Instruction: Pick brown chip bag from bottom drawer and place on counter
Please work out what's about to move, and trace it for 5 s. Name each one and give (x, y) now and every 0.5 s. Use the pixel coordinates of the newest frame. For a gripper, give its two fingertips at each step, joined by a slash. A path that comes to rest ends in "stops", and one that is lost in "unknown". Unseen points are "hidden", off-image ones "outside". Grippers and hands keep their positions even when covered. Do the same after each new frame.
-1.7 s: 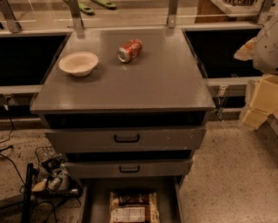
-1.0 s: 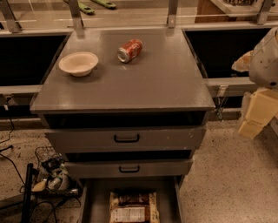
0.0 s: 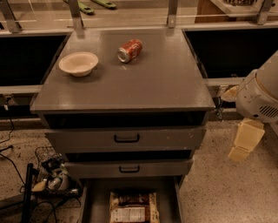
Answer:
robot gripper with yellow fingers: (222, 98)/(231, 162) (216, 107)/(228, 167) (211, 116)/(224, 173) (210, 122)/(218, 180) (207, 126)/(216, 187) (204, 132)/(212, 195) (196, 146)/(203, 207) (191, 155)/(197, 213) (189, 156)/(195, 214) (186, 160)/(186, 216) (183, 165)/(177, 219)

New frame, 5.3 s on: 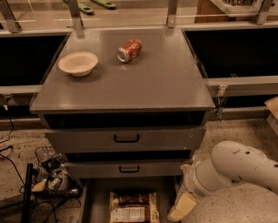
robot gripper with yellow fingers: (181, 168)/(171, 220) (180, 168)/(168, 218) (179, 168)/(165, 217) (170, 173)/(157, 218) (166, 174)/(154, 218) (161, 186)/(150, 221) (158, 193)/(149, 221) (159, 194)/(146, 221) (159, 193)/(143, 221) (157, 192)/(141, 221) (153, 187)/(136, 216)

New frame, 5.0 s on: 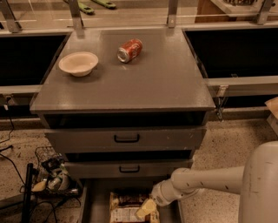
robot gripper with yellow fingers: (153, 187)/(136, 216) (151, 188)/(135, 215) (148, 190)/(133, 215) (147, 191)/(131, 214) (146, 191)/(131, 215) (143, 192)/(129, 216) (141, 192)/(127, 215) (139, 193)/(126, 215) (138, 194)/(125, 216) (138, 195)/(125, 217) (137, 196)/(125, 219)

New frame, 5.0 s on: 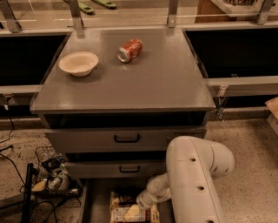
brown chip bag: (134, 210) (134, 210) (134, 210) (133, 211) (131, 212) (131, 212) (131, 212) (132, 211) (137, 217) (137, 218) (138, 214)
robot gripper with yellow fingers: (137, 196)/(125, 219) (136, 198)/(126, 218) (135, 201)/(127, 217) (133, 207)/(127, 217) (131, 213)/(128, 217) (130, 215)/(128, 217) (130, 214)/(129, 216) (132, 211)/(131, 213) (139, 216)/(138, 219) (139, 216)/(137, 219) (139, 212)/(138, 215)

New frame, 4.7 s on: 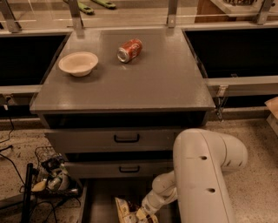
brown chip bag: (137, 217) (138, 212) (141, 208) (144, 204) (146, 196) (151, 196) (152, 193) (153, 196) (153, 195) (164, 195) (172, 196)
robot gripper with yellow fingers: (139, 216)/(137, 218) (140, 210)/(139, 213) (142, 207)/(141, 209) (145, 203)/(144, 205) (148, 194)/(146, 196) (153, 195)/(152, 197) (155, 192)/(153, 194) (155, 194)/(154, 196) (155, 193)/(154, 195) (166, 193)/(164, 195) (175, 194)/(173, 196)

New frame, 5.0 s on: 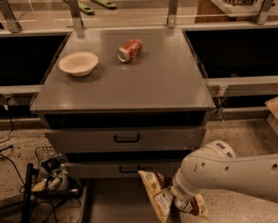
brown chip bag: (172, 196) (179, 191) (180, 189) (182, 182) (185, 171) (187, 159) (187, 140) (187, 123) (191, 101) (194, 81) (187, 72)
robot gripper with yellow fingers: (175, 194)/(173, 196) (181, 189)/(180, 191) (183, 187)/(181, 189) (184, 180)/(183, 182) (187, 169)/(186, 171) (190, 157)/(189, 159) (191, 139)/(189, 142) (192, 122)/(190, 125) (196, 99)/(195, 102) (199, 78)/(198, 81) (191, 69)/(190, 72)

